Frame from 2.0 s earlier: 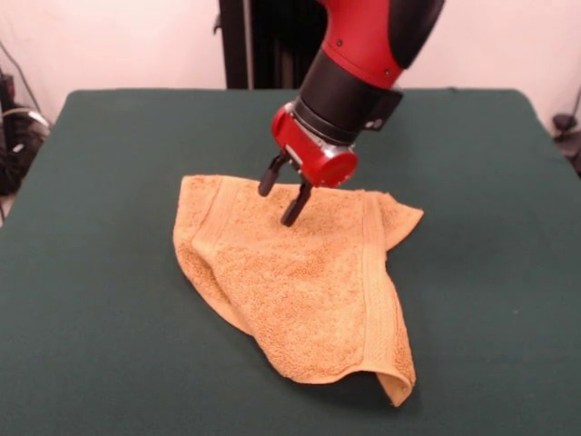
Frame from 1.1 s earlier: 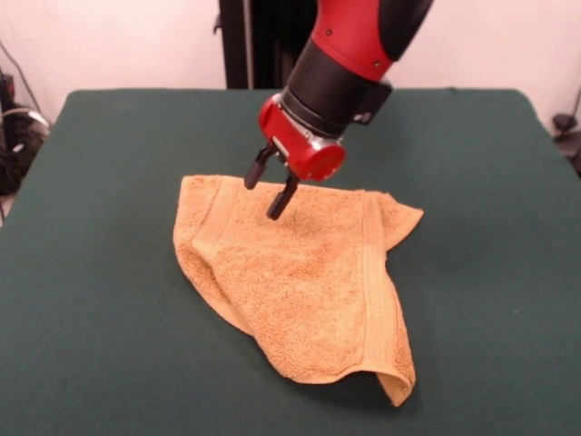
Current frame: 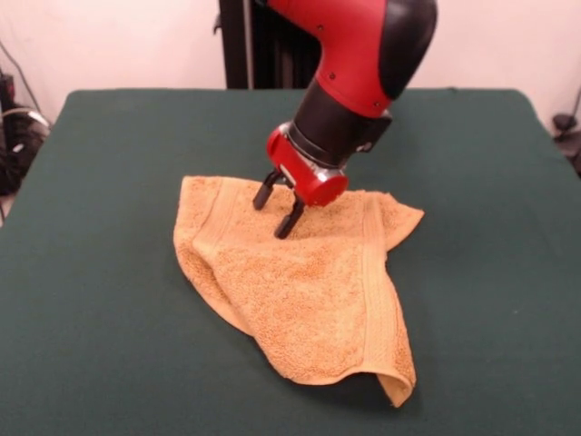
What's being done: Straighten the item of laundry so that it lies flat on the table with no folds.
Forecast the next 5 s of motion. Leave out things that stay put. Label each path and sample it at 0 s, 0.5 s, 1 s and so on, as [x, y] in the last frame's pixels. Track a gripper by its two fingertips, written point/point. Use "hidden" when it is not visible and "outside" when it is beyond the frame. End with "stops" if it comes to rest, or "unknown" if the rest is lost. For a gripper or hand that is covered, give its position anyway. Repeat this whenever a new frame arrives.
orange towel: [304, 270] [304, 270] [307, 271] [328, 276] [340, 277] [347, 279] [359, 279] [365, 279] [367, 278] [368, 276] [376, 255]
gripper: [275, 233]/[259, 211] [276, 235]/[263, 212] [278, 236]/[265, 213] [309, 240]/[293, 217] [321, 242]/[304, 220] [324, 242]/[307, 220] [338, 243]/[320, 220] [346, 241]/[328, 219] [347, 241]/[328, 219] [348, 239]/[330, 217] [364, 215]/[347, 192]

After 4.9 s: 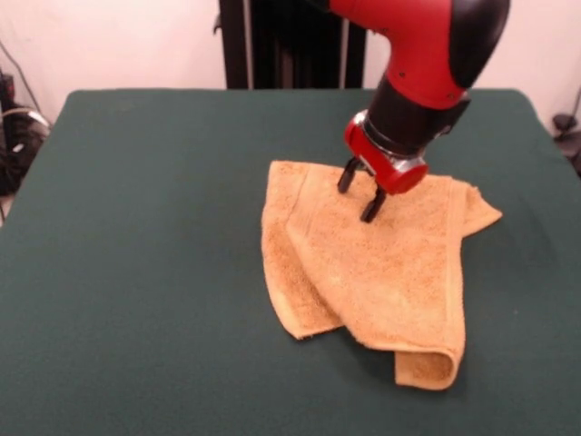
orange towel: [375, 257] [383, 233] [382, 227] [380, 223] [369, 205] [361, 194] stops
gripper: [362, 217]/[345, 195] [378, 197]/[361, 175] [377, 191]/[360, 169] [375, 187]/[358, 164] [364, 172]/[349, 150] [352, 159]/[339, 137] [340, 166]/[327, 143] [338, 184]/[322, 161] [344, 200]/[326, 174] [341, 205]/[324, 178] [330, 233]/[315, 205]

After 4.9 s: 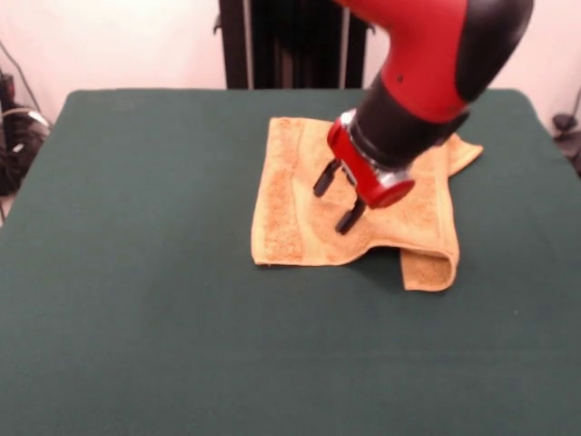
orange towel: [360, 193] [359, 194] [356, 197] [351, 201] [334, 211] [314, 219] [294, 223] [281, 223] stops
gripper: [334, 228]/[318, 200] [327, 238]/[313, 210] [321, 241]/[306, 213] [300, 247]/[286, 218] [258, 257]/[246, 228] [227, 260]/[215, 230] [198, 256]/[187, 225] [154, 233]/[145, 203] [117, 177]/[110, 147] [154, 168]/[147, 139] [202, 194]/[191, 167]

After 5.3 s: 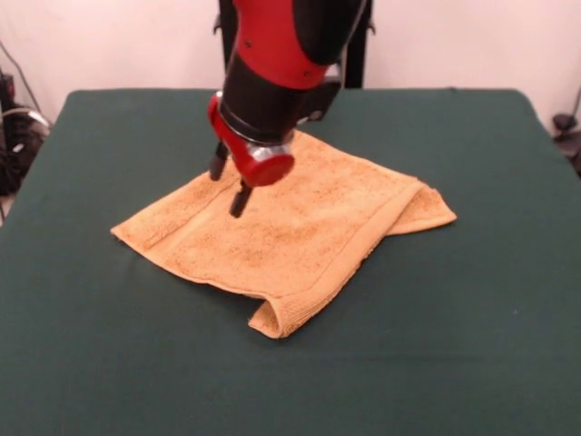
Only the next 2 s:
gripper: [235, 211]/[221, 184] [273, 229]/[257, 202] [300, 236]/[283, 210] [298, 237]/[282, 210] [296, 234]/[279, 206]

